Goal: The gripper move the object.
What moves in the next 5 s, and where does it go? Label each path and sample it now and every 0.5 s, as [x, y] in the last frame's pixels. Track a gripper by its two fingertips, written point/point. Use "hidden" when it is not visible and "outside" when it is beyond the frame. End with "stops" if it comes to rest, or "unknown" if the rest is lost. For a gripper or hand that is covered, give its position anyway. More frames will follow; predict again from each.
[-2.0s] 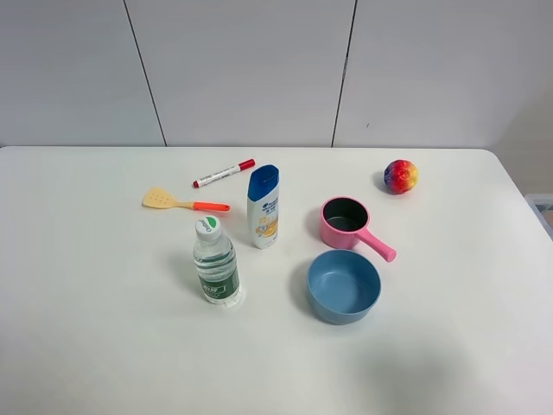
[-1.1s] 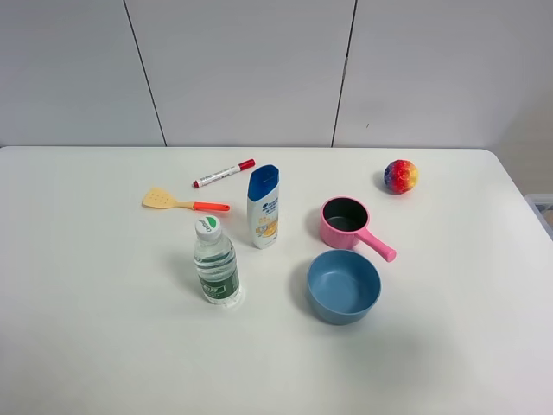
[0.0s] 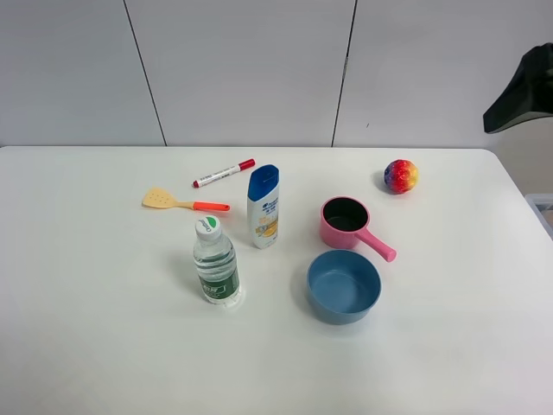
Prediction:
pink toy saucepan: [353, 227] [353, 227] [353, 227] [353, 227] [353, 227] [353, 227] [353, 227] [353, 227] [353, 227] [353, 223] [349, 203]
black robot gripper: [486, 132]/[551, 145] [439, 164]/[506, 172] [381, 145]/[439, 145] [352, 165]/[402, 158] [348, 190]/[392, 179] [353, 208]/[394, 195] [356, 222]/[392, 210] [354, 225]/[382, 215] [352, 227]/[372, 220] [362, 220]/[369, 215] [359, 199]/[368, 194]

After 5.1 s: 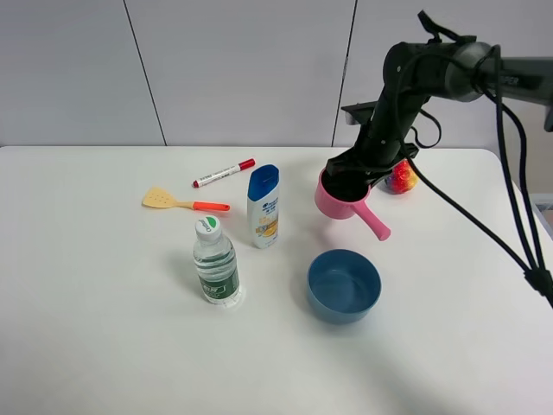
pink toy saucepan: [348, 199] [362, 159] [369, 137] [410, 131] [464, 127] [538, 128] [499, 158] [482, 166] [465, 177] [459, 184] [459, 183]
black robot gripper: [359, 194]/[367, 188] [377, 151]/[387, 145] [387, 130]/[396, 124] [429, 121]/[439, 116] [471, 115]/[480, 110] outside [518, 152]/[527, 151] [500, 161]/[509, 162] [481, 175]/[489, 176] [473, 184]/[481, 185] [468, 183]/[488, 187]

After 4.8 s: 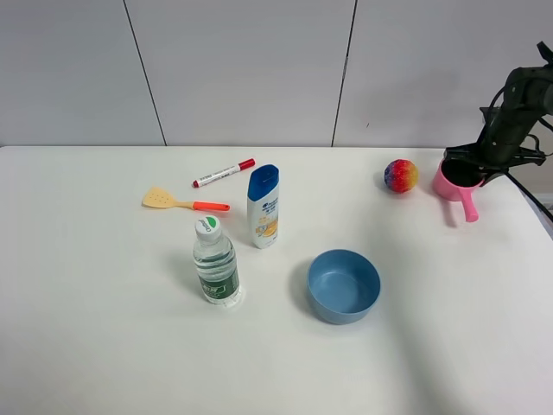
black robot gripper: [473, 184]/[480, 186] [458, 179]/[505, 189] [472, 158]/[527, 162] outside outside outside outside outside outside outside outside

